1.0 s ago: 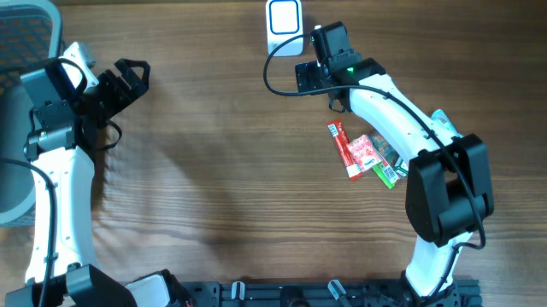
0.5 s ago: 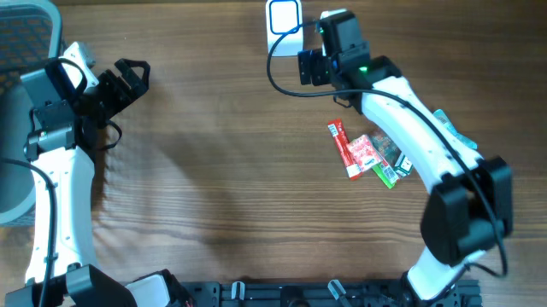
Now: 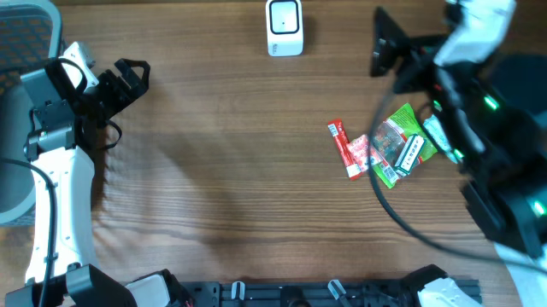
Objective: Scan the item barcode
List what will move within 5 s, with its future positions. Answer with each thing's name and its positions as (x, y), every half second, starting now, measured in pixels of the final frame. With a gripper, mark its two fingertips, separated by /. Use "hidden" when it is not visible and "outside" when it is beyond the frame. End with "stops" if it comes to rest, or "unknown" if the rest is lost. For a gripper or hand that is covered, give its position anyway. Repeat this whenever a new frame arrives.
left gripper: (121, 61)/(148, 65) (121, 61)/(148, 65) (121, 61)/(148, 65) (121, 61)/(148, 65) (120, 63)/(148, 67) (119, 65)/(148, 68) (91, 122)/(149, 121) (113, 159)/(179, 180) (138, 163)/(184, 158) stops
right gripper: (379, 9)/(457, 2) (455, 140)/(536, 133) (440, 165)/(509, 155) (380, 159)/(428, 153) stops

